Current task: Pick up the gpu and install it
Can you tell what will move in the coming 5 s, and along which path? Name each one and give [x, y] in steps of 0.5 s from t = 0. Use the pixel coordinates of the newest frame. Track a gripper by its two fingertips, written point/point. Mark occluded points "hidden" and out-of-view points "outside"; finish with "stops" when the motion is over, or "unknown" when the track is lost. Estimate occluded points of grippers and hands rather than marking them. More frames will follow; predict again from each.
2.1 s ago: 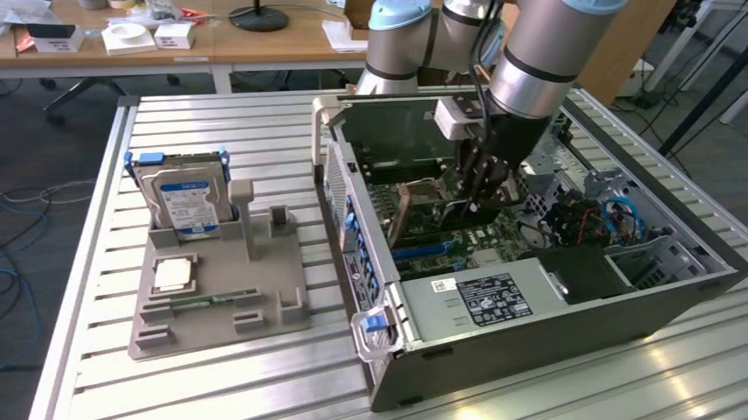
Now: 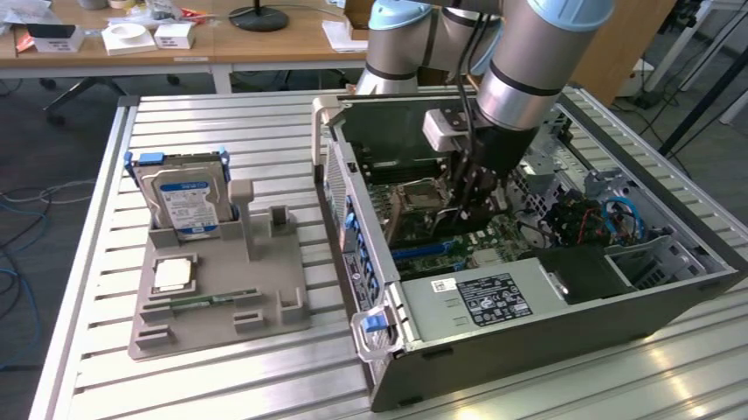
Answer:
black graphics card: [437, 231] [435, 231] [433, 231] [430, 231] [427, 231] [425, 231] stops
gripper: [453, 215]/[458, 224] [452, 216]/[457, 225] [449, 216]/[453, 225] [446, 217]/[451, 226] [443, 217]/[448, 226] [442, 218]/[447, 227] [442, 219]/[447, 228] [440, 219]/[444, 228] stops

